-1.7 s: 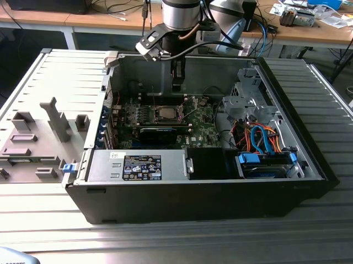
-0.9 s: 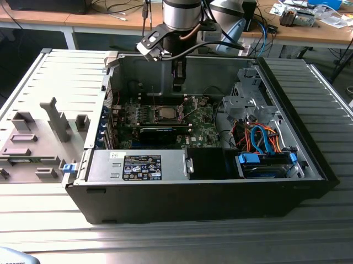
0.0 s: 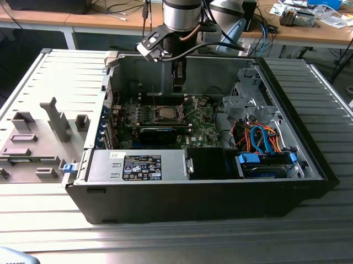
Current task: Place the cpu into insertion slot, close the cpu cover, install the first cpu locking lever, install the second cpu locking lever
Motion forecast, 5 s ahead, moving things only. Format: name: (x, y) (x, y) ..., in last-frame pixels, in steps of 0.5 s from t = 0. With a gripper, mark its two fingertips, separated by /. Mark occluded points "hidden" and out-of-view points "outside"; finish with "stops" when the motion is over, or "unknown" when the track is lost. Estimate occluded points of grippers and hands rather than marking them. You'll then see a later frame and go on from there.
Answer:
gripper: (177, 93)/(177, 92) (177, 93)/(177, 93) (179, 94)/(179, 93) (181, 94)/(181, 94) (182, 94)/(182, 94) (183, 94)/(183, 94) (184, 94)/(184, 94) (185, 94)/(185, 94) (186, 94)/(186, 94) stops

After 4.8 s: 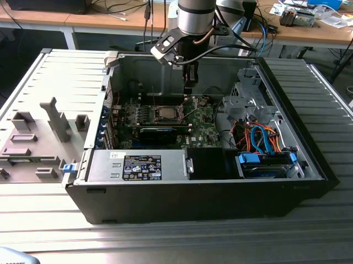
gripper: (187, 94)/(187, 94) (188, 95)/(188, 94) (189, 95)/(189, 95) (190, 95)/(190, 95) (191, 95)/(191, 95) (192, 95)/(192, 95) (192, 95)/(192, 95) stops

